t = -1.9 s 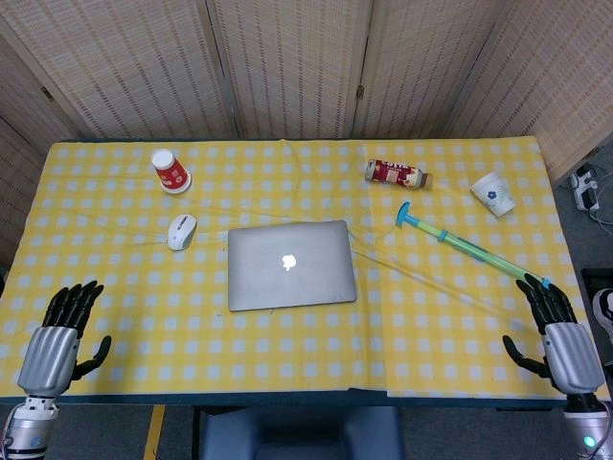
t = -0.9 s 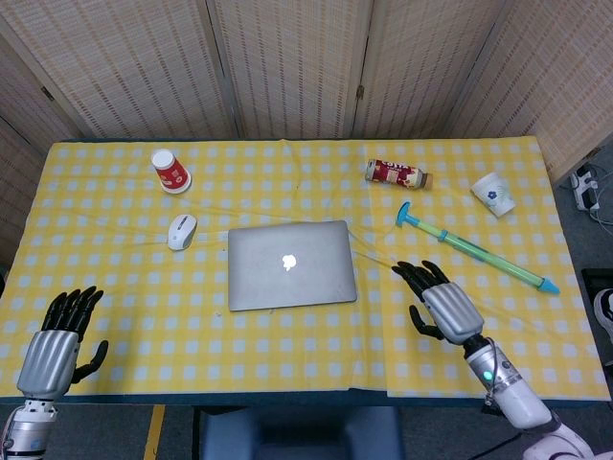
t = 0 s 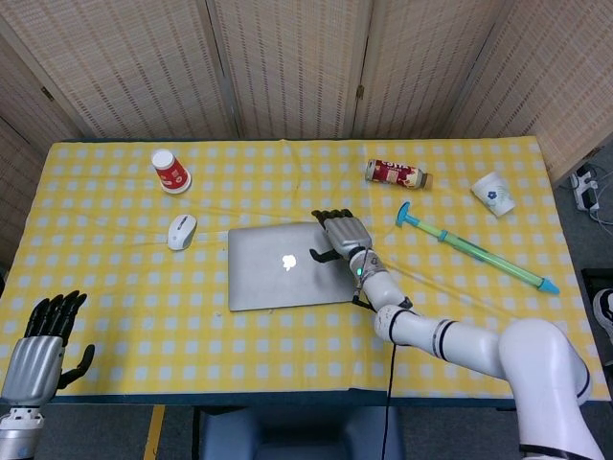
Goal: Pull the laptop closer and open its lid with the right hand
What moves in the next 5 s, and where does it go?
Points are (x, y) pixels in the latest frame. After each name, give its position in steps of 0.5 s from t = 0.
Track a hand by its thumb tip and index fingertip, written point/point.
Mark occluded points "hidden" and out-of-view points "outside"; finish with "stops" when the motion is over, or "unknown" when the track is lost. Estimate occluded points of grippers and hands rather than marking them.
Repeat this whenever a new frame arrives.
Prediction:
silver laptop: (290, 265) (290, 265) (290, 265) (287, 270) (284, 283) (279, 294) (278, 296) (277, 298) (277, 312) (279, 327) (279, 327)
right robot hand: (311, 250)/(312, 213) (303, 248)/(306, 212) (299, 248)/(302, 215) (297, 252)/(298, 219) (297, 261)/(296, 227) (293, 272)/(289, 237) (277, 276)/(272, 240) (265, 281)/(260, 245) (259, 294)/(252, 258) (259, 309)/(247, 273) (284, 329)/(262, 288)

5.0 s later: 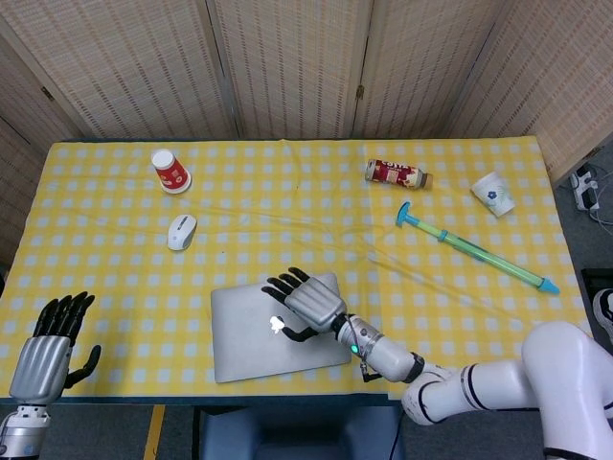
silver laptop: (279, 327) (279, 327) (279, 327) (279, 327) (279, 326) (277, 322) (275, 316) (273, 308) (269, 296) (266, 289) (264, 286)
left robot hand: (98, 346)/(94, 296) (101, 348)/(97, 297) (101, 349)/(96, 299) (100, 349)/(95, 299) (99, 350)/(95, 299) (97, 350)/(93, 300) (97, 350)/(93, 300) (99, 349)/(95, 300) (116, 355)/(118, 306) (144, 361)/(158, 317) (177, 356)/(198, 322)
right robot hand: (284, 329)/(262, 288) (319, 357)/(283, 328) (306, 376)/(268, 348) (288, 380)/(251, 354) (285, 376)/(249, 347) (282, 371)/(246, 341) (277, 364)/(241, 336) (272, 352)/(238, 328) (266, 335)/(233, 312) (261, 321)/(227, 297) (258, 317)/(225, 292)

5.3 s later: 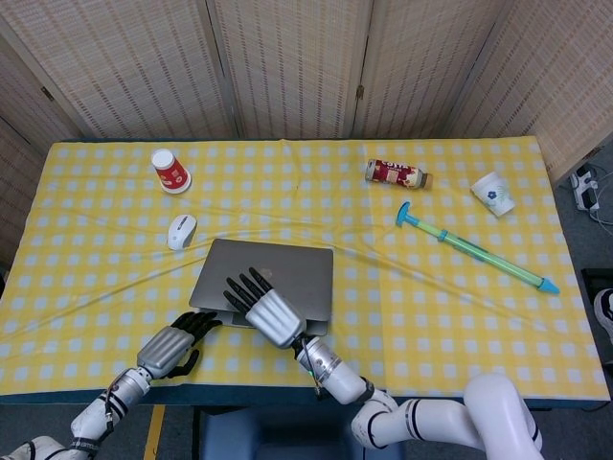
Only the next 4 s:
silver laptop: (264, 286) (265, 283) (265, 279) (265, 274) (265, 269) (265, 258) stops
left robot hand: (196, 351)/(221, 322) (202, 348)/(226, 321) (203, 347)/(228, 321) (203, 347)/(228, 321) (203, 348)/(227, 322) (203, 348)/(227, 322) (202, 346)/(226, 318) (186, 330)/(208, 298) (163, 312)/(182, 276)
right robot hand: (258, 316)/(224, 292) (258, 313)/(224, 289) (262, 302)/(231, 273) (272, 268)/(246, 234) (284, 227)/(263, 190) (298, 202)/(284, 163) (304, 193)/(292, 150) (332, 214)/(315, 170) (379, 238)/(361, 195)

